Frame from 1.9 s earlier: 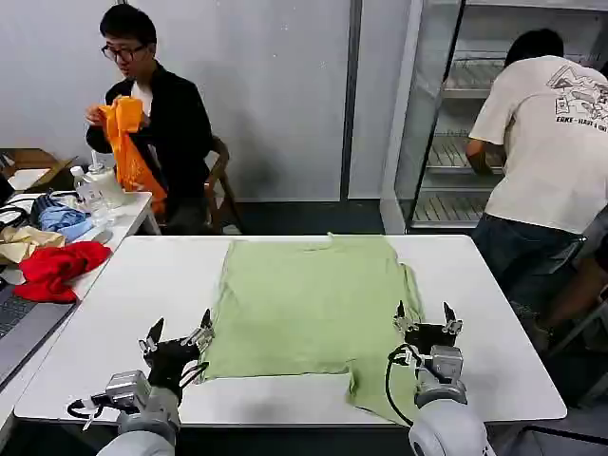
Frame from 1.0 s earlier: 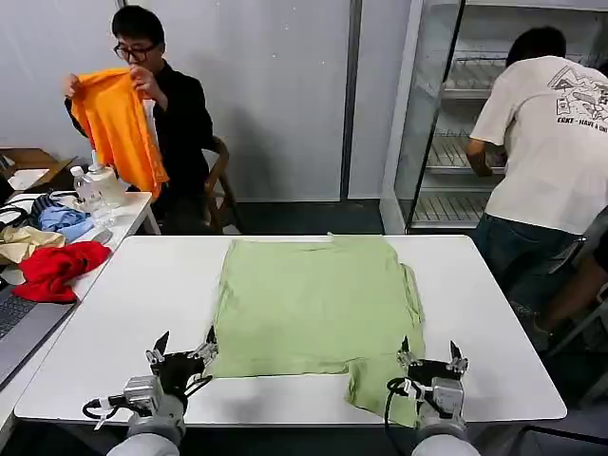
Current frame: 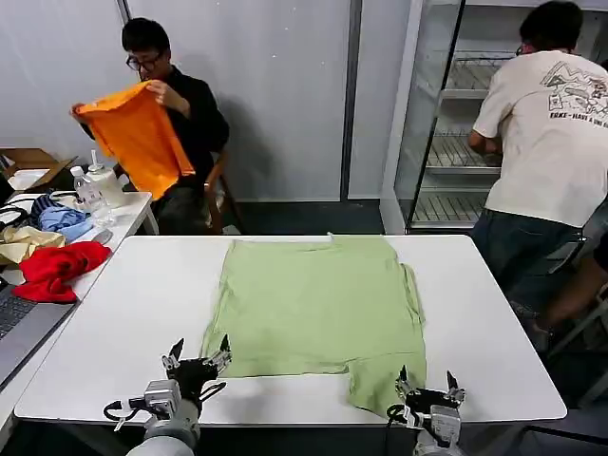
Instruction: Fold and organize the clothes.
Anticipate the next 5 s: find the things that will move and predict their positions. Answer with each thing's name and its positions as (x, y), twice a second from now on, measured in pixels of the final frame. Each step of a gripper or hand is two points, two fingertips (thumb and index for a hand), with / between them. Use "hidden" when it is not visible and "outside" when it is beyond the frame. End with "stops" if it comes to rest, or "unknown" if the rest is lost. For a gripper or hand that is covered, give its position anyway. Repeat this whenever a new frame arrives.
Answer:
orange t-shirt: (139, 134) (136, 145) (123, 149) (123, 145) (122, 140) (120, 134) (117, 125) (127, 120) (133, 117) stops
hand on the left: (81, 105)/(78, 113) (87, 92)/(90, 100) (97, 92)/(99, 98) (100, 89)/(101, 95) (104, 85)/(103, 92) (92, 83)/(91, 90) (69, 82)/(71, 89) (101, 112)/(106, 120) (120, 122)/(128, 130) (107, 102)/(117, 111) (107, 101)/(117, 110)
hand on the right: (150, 89)/(146, 84) (144, 116)/(140, 120) (132, 137)/(129, 142) (125, 116)/(120, 117) (119, 96)/(112, 92) (118, 99)/(112, 97) (123, 119)/(118, 121) (122, 104)/(116, 103) (120, 89)/(113, 84) stops
robot's left gripper: (188, 341)/(225, 338) (186, 341)/(222, 338) (187, 342)/(223, 338) (190, 346)/(225, 343) (191, 356)/(226, 353) (211, 363)/(212, 362) (211, 365)/(211, 365) (206, 365)/(206, 365) (205, 356)/(205, 356) stops
robot's right gripper: (400, 364)/(436, 368) (398, 366)/(434, 371) (396, 370)/(432, 377) (395, 371)/(430, 379) (393, 372)/(428, 379) (410, 376)/(410, 376) (409, 375)/(409, 375) (410, 366)/(410, 366) (396, 357)/(434, 365) (391, 377)/(427, 387) (393, 391)/(393, 391)

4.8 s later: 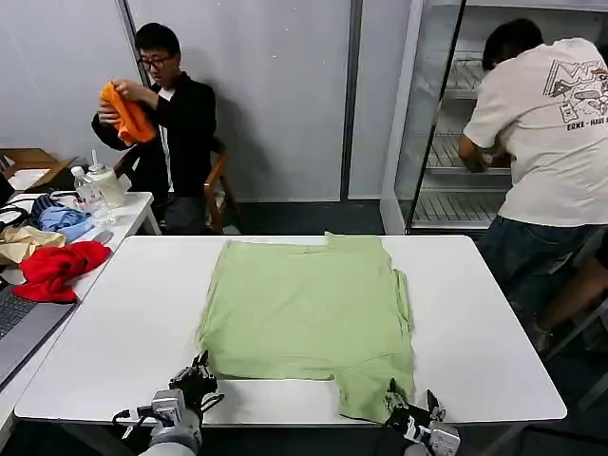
light green t-shirt: (311, 317) (311, 317) (311, 316) (313, 307) (313, 298) (313, 289) stops
orange t-shirt: (129, 115) (130, 113) (129, 113) (117, 120) (118, 125) (119, 131) (117, 132) (111, 127) (112, 129) (119, 137) (125, 145)
hand on the left: (107, 103)/(118, 112) (107, 99)/(115, 108) (105, 98)/(110, 105) (96, 101)/(100, 107) (98, 101)/(99, 109) (100, 102)/(98, 110) (97, 102)/(95, 110) (87, 100)/(88, 108) (89, 103)/(90, 110) (99, 108)/(98, 115) (108, 113)/(105, 120)
hand on the right: (118, 87)/(112, 82) (116, 91)/(110, 85) (115, 94)/(108, 91) (113, 99)/(108, 104) (113, 108)/(108, 113) (114, 118)/(108, 123) (117, 127)/(111, 132) (126, 138)/(118, 143) (131, 146)/(123, 153) (135, 153)/(125, 164) (139, 161)/(127, 174)
robot's left gripper: (206, 355)/(207, 355) (207, 355)/(207, 355) (207, 354)/(208, 354) (202, 333)/(203, 333) (207, 321)/(208, 321) (212, 309)/(213, 309) (215, 306)/(216, 306) (217, 306)/(218, 306) (202, 307)/(232, 302) (194, 303)/(224, 297) (193, 318)/(224, 314)
robot's right gripper: (401, 387)/(401, 387) (387, 393)/(387, 393) (397, 383)/(397, 383) (413, 342)/(413, 342) (415, 308)/(415, 308) (410, 290)/(410, 290) (404, 288)/(404, 288) (396, 293)/(396, 293) (383, 295)/(413, 298) (389, 298)/(421, 301) (397, 312)/(429, 316)

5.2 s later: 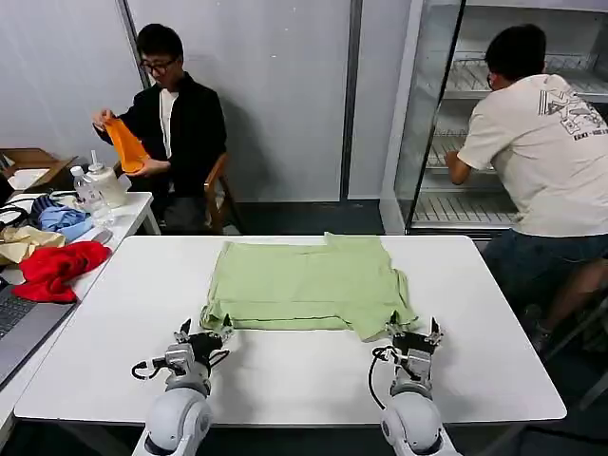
light green t-shirt: (313, 287) (311, 289) (312, 292) (316, 296) (318, 299) (318, 299) (317, 299) (317, 299) (314, 303) (309, 313) (303, 324)
orange t-shirt: (126, 146) (116, 150) (86, 136) (27, 94) hidden hidden hidden hidden hidden hidden hidden
hand on the left: (109, 113)/(105, 121) (102, 121)/(98, 127) (77, 116)/(73, 121) (25, 91)/(22, 97) outside outside outside outside outside outside outside
hand on the right: (141, 162)/(127, 174) (123, 159)/(111, 166) (89, 141)/(79, 145) (28, 100)/(23, 105) outside outside outside outside outside outside outside
robot's left gripper: (209, 318)/(215, 318) (221, 325)/(222, 325) (220, 329)/(221, 329) (211, 340)/(212, 340) (207, 342)/(207, 342) (193, 340)/(226, 336) (188, 333)/(220, 329) (215, 331)/(215, 331) (209, 335)/(210, 335) (199, 346)/(199, 346) (187, 357)/(188, 356)
robot's right gripper: (403, 317)/(412, 318) (395, 330)/(395, 330) (392, 334)/(392, 334) (404, 354)/(404, 354) (401, 353)/(401, 353) (399, 350)/(399, 350) (399, 347)/(399, 347) (401, 343)/(401, 343) (403, 346)/(403, 346) (398, 356)/(398, 356) (392, 370)/(392, 370)

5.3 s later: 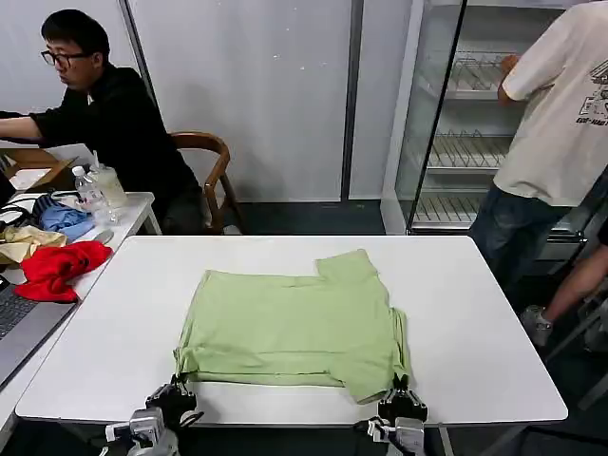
light green t-shirt: (300, 330) (301, 344) (298, 348) stops
light blue t-shirt: (65, 222) (65, 222) (65, 222) (61, 218) (68, 174) (76, 129) (95, 124) (120, 118) (126, 112) (135, 126) (135, 126)
hand on the left: outside outside (22, 134)/(11, 141) (42, 192)/(30, 203) (44, 138)/(36, 149) (45, 85)/(43, 94) (46, 68)/(46, 77) (66, 64)/(65, 73) (74, 53)/(74, 61) (94, 49)/(93, 57) (100, 46)/(98, 54)
hand on the right: outside outside (3, 91)/(0, 81) (89, 123)/(86, 118) (88, 125)/(84, 124) (87, 127)/(81, 131) (108, 88)/(104, 83) (132, 60)/(127, 54) (144, 53)/(140, 47) (136, 77)/(130, 74) (137, 86)/(129, 83)
robot's left gripper: (184, 371)/(185, 370) (181, 395)/(182, 395) (176, 404)/(177, 403) (173, 407)/(174, 407) (173, 411)/(175, 411) (155, 414)/(194, 408) (154, 410)/(192, 404) (142, 389)/(181, 381) (136, 374)/(177, 365) (137, 351)/(176, 344) (153, 321)/(189, 317)
robot's right gripper: (397, 381)/(397, 381) (405, 394)/(405, 394) (405, 397)/(405, 397) (401, 401)/(401, 401) (401, 405)/(401, 405) (384, 401)/(421, 402) (386, 392)/(423, 394) (394, 354)/(433, 356) (406, 332)/(447, 334) (401, 304)/(440, 304) (383, 271)/(417, 269)

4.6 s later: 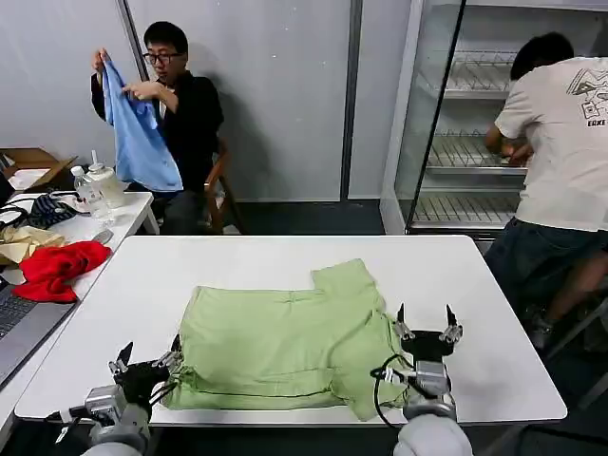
light blue t-shirt: (139, 135) (134, 123) (131, 124) (129, 125) (126, 125) (123, 115) (114, 106) (112, 111) (119, 114) (128, 109) (137, 105)
hand on the left: (104, 51)/(102, 59) (99, 45)/(97, 52) (102, 49)/(99, 56) (105, 53)/(102, 59) (107, 57)/(105, 63) (99, 40)/(97, 48) (78, 40)/(77, 48) (61, 60)/(57, 67) (70, 73)/(67, 80) (91, 77)/(93, 85) (112, 80)/(119, 89)
hand on the right: (129, 90)/(122, 88) (139, 85)/(131, 82) (131, 77)/(123, 72) (123, 69)/(115, 62) (116, 61)/(106, 52) (118, 89)/(111, 89) (121, 105)/(115, 108) (122, 106)/(113, 109) (124, 97)/(114, 99) (129, 87)/(122, 85) (134, 77)/(129, 71)
robot's left gripper: (138, 345)/(177, 339) (159, 317)/(194, 313) (175, 305)/(206, 302) (185, 297)/(214, 294) (185, 297)/(214, 294) (202, 304)/(203, 304) (201, 306)/(202, 306) (203, 299)/(203, 298) (196, 283)/(197, 283) (192, 291)/(193, 291) (189, 308)/(190, 308)
robot's right gripper: (400, 297)/(438, 297) (380, 268)/(412, 265) (374, 268)/(402, 265) (358, 268)/(385, 266) (353, 271)/(380, 268) (362, 278)/(362, 278) (363, 282)/(363, 282) (361, 269)/(361, 269) (361, 255)/(361, 255) (363, 259)/(363, 259) (367, 276)/(367, 276)

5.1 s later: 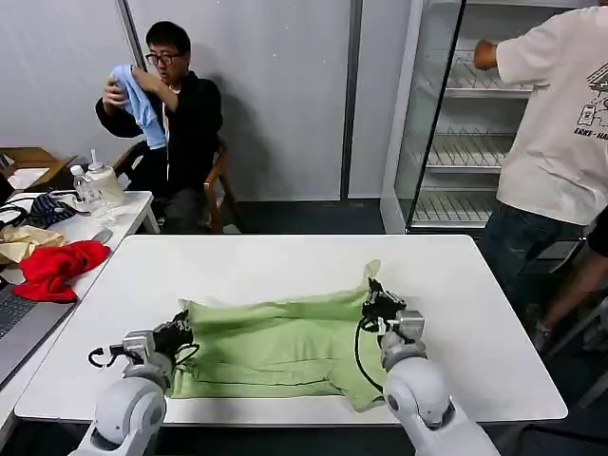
light green t-shirt: (289, 349) (292, 353) (295, 358) (297, 359) (298, 360) (298, 360) (298, 360) (298, 360) (298, 360) (292, 360) (254, 356)
light blue t-shirt: (139, 104) (137, 113) (134, 123) (121, 139) (136, 142) (139, 145) (132, 150) (132, 149) (139, 143) (139, 135) (139, 142)
hand on the left: (116, 81)/(124, 90) (110, 87)/(117, 96) (103, 91)/(106, 101) (121, 103)/(114, 108) (126, 122)/(117, 130) (126, 128)/(117, 137) (121, 117)/(116, 125) (119, 114)/(119, 123) (119, 121)/(124, 131) (118, 123)/(129, 130) (113, 123)/(124, 131)
hand on the right: (135, 75)/(130, 68) (130, 89)/(124, 89) (127, 113)/(121, 117) (142, 143)/(134, 155) (153, 147)/(143, 154) (157, 149)/(147, 156) (151, 151)/(143, 168) (146, 141)/(139, 157) (142, 124)/(136, 128) (142, 112)/(136, 107) (141, 121)/(136, 126)
robot's left gripper: (187, 312)/(188, 312) (190, 331)/(191, 331) (187, 339)/(188, 339) (192, 349)/(193, 349) (174, 353)/(208, 349) (159, 330)/(195, 327) (163, 351)/(199, 346) (170, 360)/(204, 354) (191, 366)/(192, 365) (186, 365)/(187, 365) (147, 343)/(148, 343)
robot's right gripper: (369, 280)/(369, 280) (383, 295)/(383, 295) (392, 307)/(392, 307) (397, 322)/(397, 322) (380, 331)/(413, 333) (384, 316)/(418, 319) (395, 309)/(430, 312) (399, 306)/(435, 309) stops

